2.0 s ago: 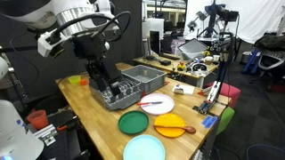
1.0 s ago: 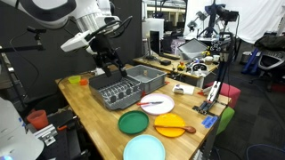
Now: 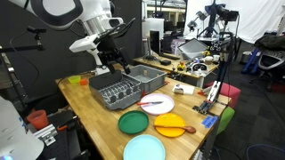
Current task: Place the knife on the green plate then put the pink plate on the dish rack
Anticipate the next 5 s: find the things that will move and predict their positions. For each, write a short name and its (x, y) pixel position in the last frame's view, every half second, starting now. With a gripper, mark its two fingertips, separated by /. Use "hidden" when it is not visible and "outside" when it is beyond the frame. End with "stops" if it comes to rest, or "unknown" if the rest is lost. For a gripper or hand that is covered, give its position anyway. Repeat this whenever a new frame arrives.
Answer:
gripper: (129, 73)/(115, 73) (126, 74)/(113, 72) (128, 78)/(116, 74) (132, 89)/(121, 84) (135, 90)/(124, 86) (135, 90)/(124, 85) (144, 91)/(134, 86) (149, 98)/(143, 92) (150, 103)/(145, 96) (151, 106)/(147, 99) (152, 106)/(148, 100)

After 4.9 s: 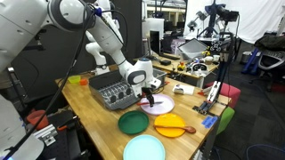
knife with red handle: (150, 103) (150, 103) (152, 101) (152, 98) (148, 99) (137, 109) (123, 120) (119, 124) (123, 124) (127, 124) (129, 124)
gripper: (152, 106)/(148, 99) (152, 105)/(150, 102) (153, 104)/(152, 102) (154, 100)/(154, 98) (151, 98)/(150, 97) (139, 112)/(139, 110) (124, 124)/(124, 122) (121, 127)/(121, 124) (125, 127)/(124, 125) (130, 126)/(129, 124) (133, 126)/(131, 123)

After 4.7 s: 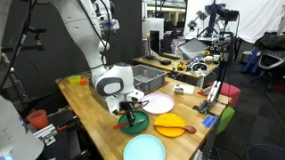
gripper: (131, 126)/(130, 124) (133, 127)/(130, 122) (136, 120)/(129, 112) (140, 102)/(133, 96) (151, 94)/(144, 88) (159, 95)/(150, 90) (167, 99)/(157, 96) (171, 103)/(161, 99) (173, 106)/(163, 101) (174, 108)/(164, 103) (174, 110)/(165, 104)

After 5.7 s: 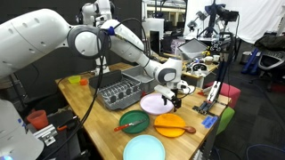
pink plate: (157, 104) (157, 104) (158, 102) (159, 101) (163, 99) (165, 96) (163, 92) (157, 84) (146, 78) (136, 73) (129, 74)
gripper: (175, 112)/(166, 106) (174, 112)/(169, 109) (171, 109)/(171, 109) (171, 108)/(171, 108) (176, 104)/(175, 104) (183, 99)/(183, 99) (177, 92)/(176, 91) (174, 83)/(174, 83) (165, 71)/(165, 71) (146, 65)/(145, 65) (134, 67)/(134, 67)

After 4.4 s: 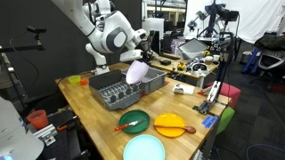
pink plate: (138, 72) (130, 74) (123, 76) (121, 75) (119, 75) (120, 75) (121, 75) (124, 76) (126, 75) (125, 77) (125, 78)
gripper: (150, 65)/(150, 65) (135, 67)/(135, 67) (134, 67)/(133, 68) (133, 67)/(133, 67) (131, 65)/(130, 65) (130, 62)/(130, 63) (132, 65)/(132, 65) (135, 66)/(134, 66) (137, 64)/(137, 64) (136, 66)/(135, 67) (135, 68)/(135, 68)

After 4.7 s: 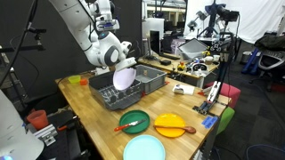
pink plate: (125, 78) (124, 78) (124, 78) (123, 78) (122, 78) (118, 78) (115, 81) (113, 83) (113, 80) (114, 78) (116, 75)
gripper: (135, 68)/(135, 68) (135, 68)/(135, 68) (135, 68)/(135, 69) (134, 69)/(133, 69) (132, 69)/(131, 69) (125, 72)/(125, 72) (124, 75)/(123, 75) (125, 74)/(124, 74) (125, 72)/(124, 72) (126, 67)/(125, 68) (127, 65)/(126, 65)

